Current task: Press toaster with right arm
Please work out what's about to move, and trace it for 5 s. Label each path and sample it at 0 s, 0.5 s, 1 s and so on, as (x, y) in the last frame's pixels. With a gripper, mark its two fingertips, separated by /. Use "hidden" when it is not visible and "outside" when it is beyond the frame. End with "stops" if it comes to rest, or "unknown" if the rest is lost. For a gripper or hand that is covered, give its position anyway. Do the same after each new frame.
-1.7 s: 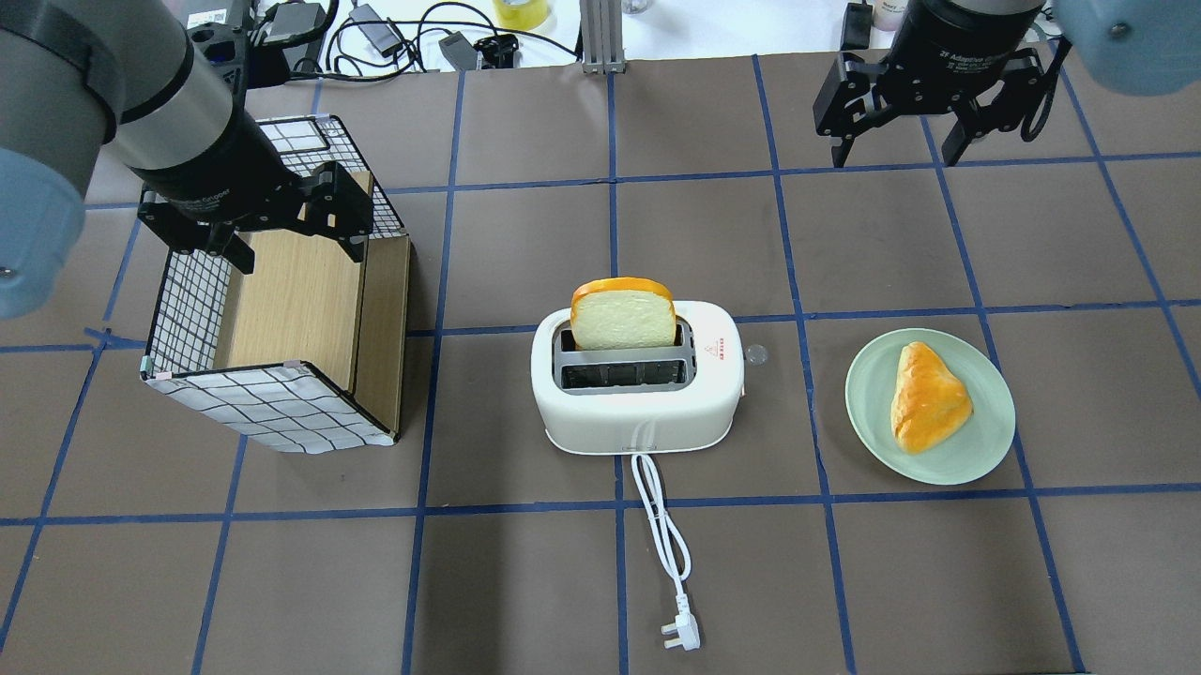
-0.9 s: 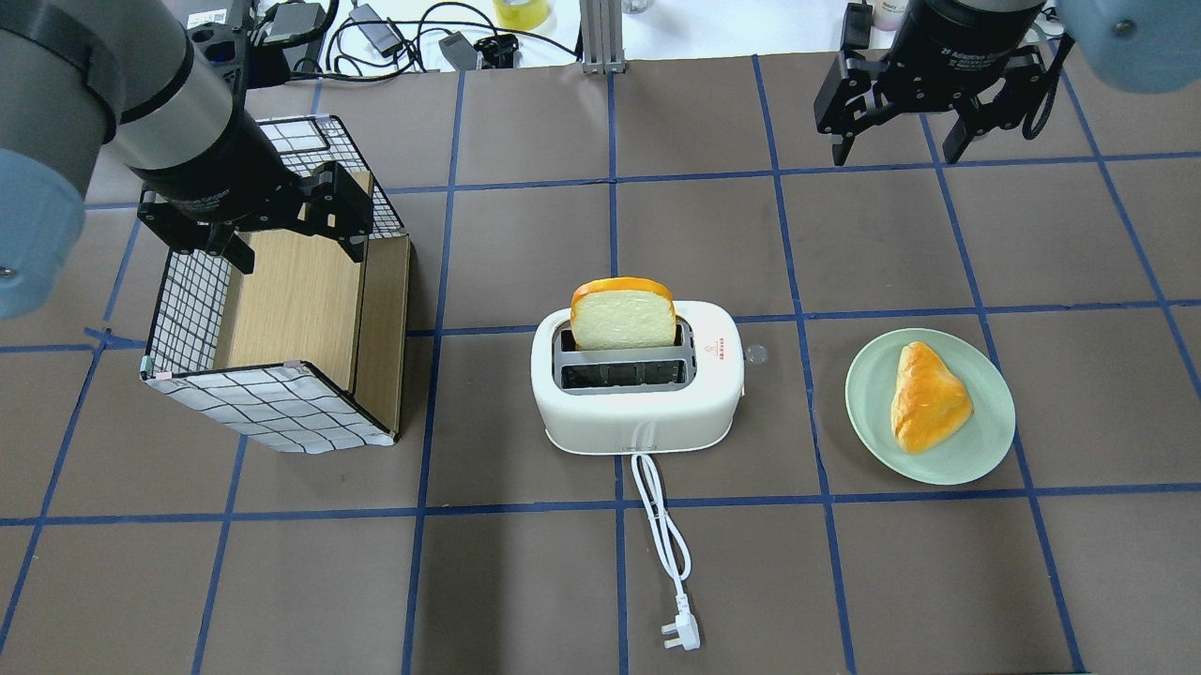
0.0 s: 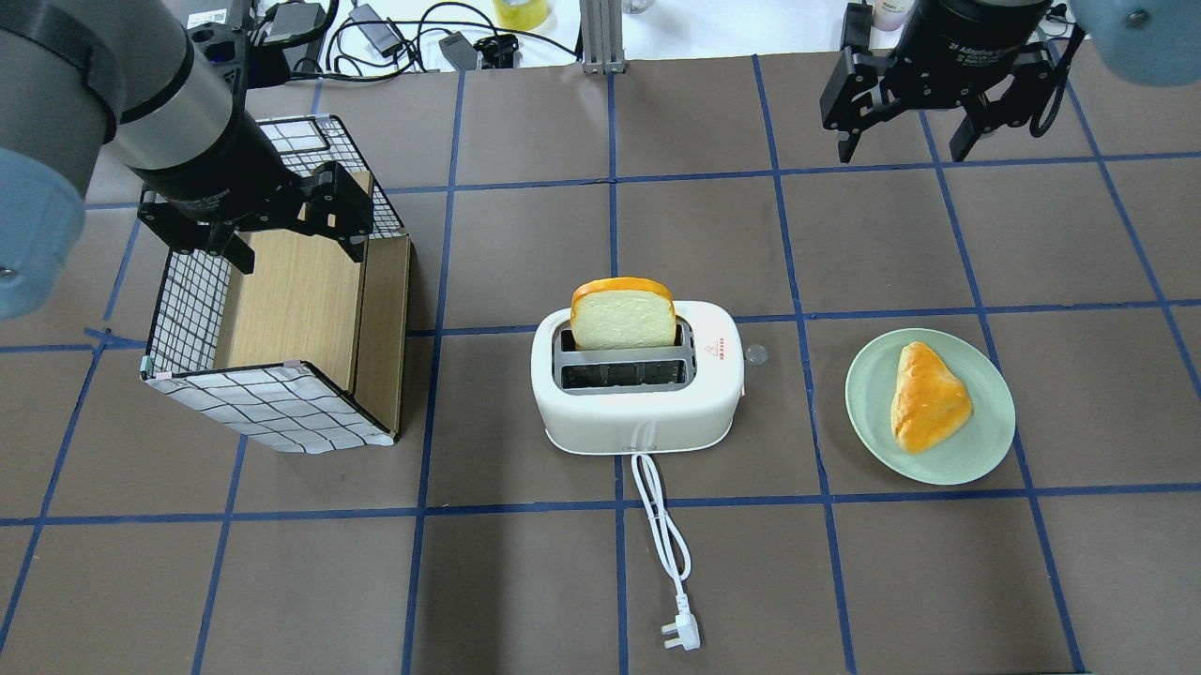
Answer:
robot's right gripper: (847, 155)/(951, 155) (842, 160)/(946, 160) (850, 164)/(925, 166) (879, 176)/(885, 176) (868, 188)/(869, 188) (824, 235)/(824, 235) (797, 281)/(798, 281) (778, 307)/(779, 307) (773, 327)/(773, 327) (760, 343)/(761, 343) (761, 353)/(761, 353)

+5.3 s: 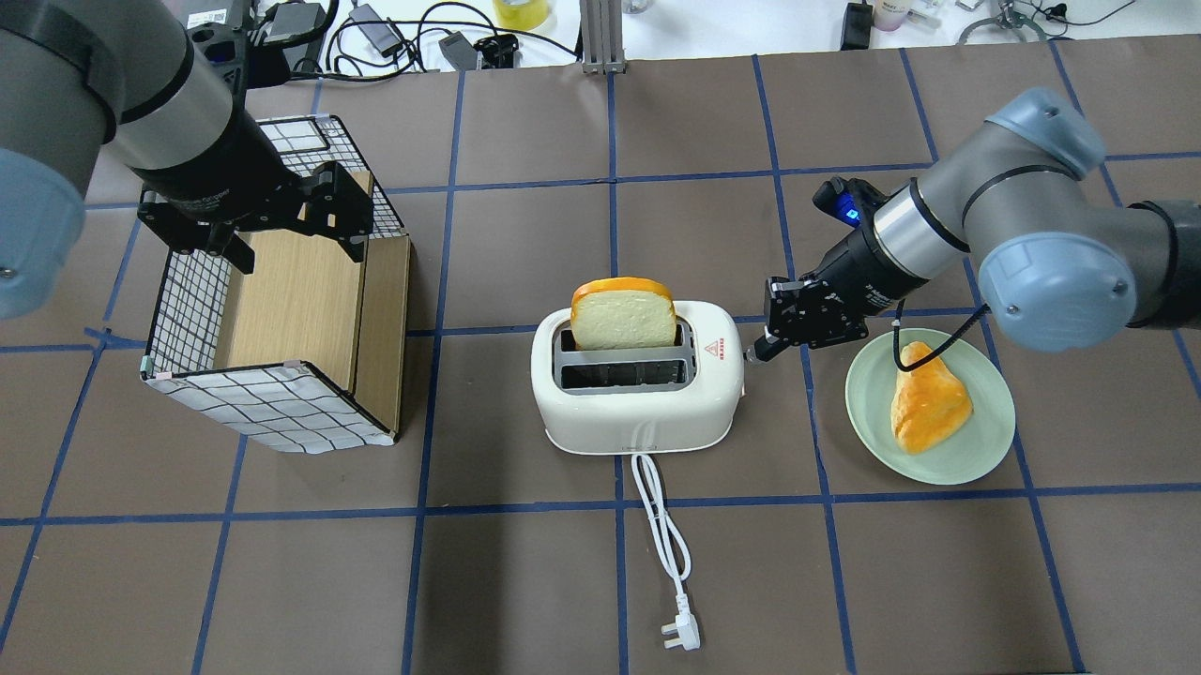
grey toaster lever: (754, 354) (753, 359) (749, 369) (748, 375) (747, 378) (747, 380) (747, 381) (747, 381) (749, 375) (753, 363) (753, 362)
robot's right gripper: (760, 353)/(760, 353) (758, 352)/(759, 352) (756, 362)/(756, 362) (755, 367)/(755, 367) (754, 371)/(754, 371) (754, 372)/(754, 372) (754, 374)/(754, 374) (754, 375)/(754, 375) (757, 370)/(757, 370) (767, 337)/(767, 337) (804, 294)/(805, 294)

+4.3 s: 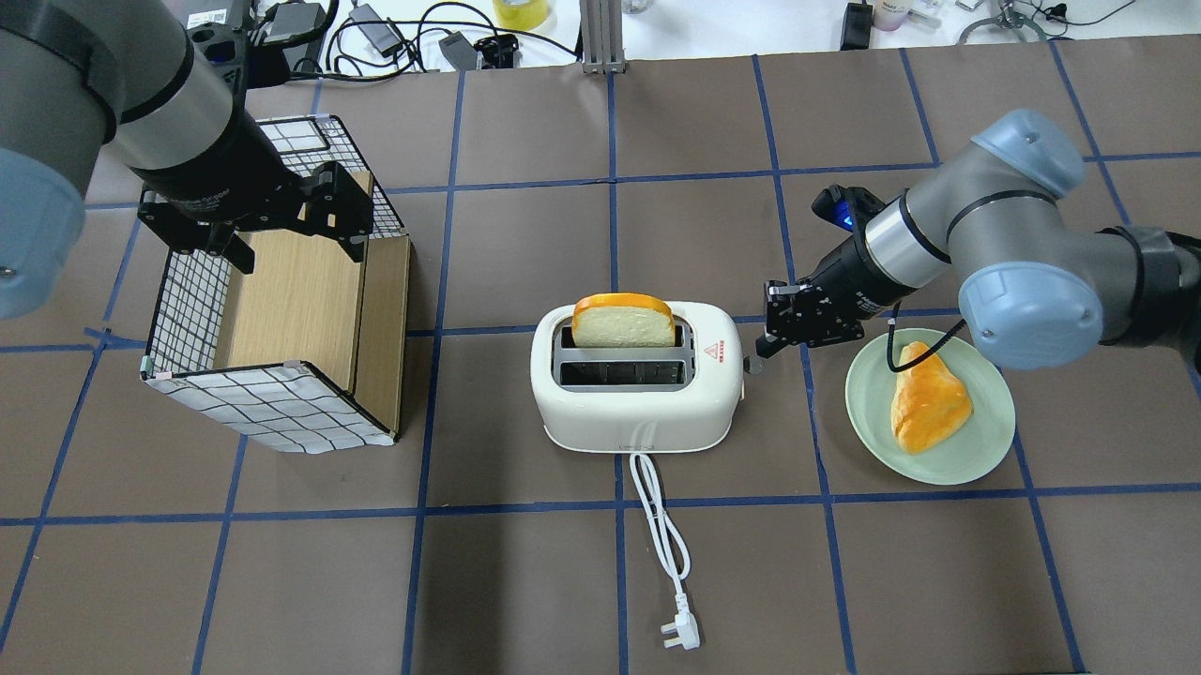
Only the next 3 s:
robot's right gripper: (761, 352)/(762, 352) (787, 310)/(787, 310) (845, 252)/(846, 252) (887, 181)/(888, 181) (879, 164)/(879, 164) (846, 145)/(910, 147) (828, 135)/(933, 139)

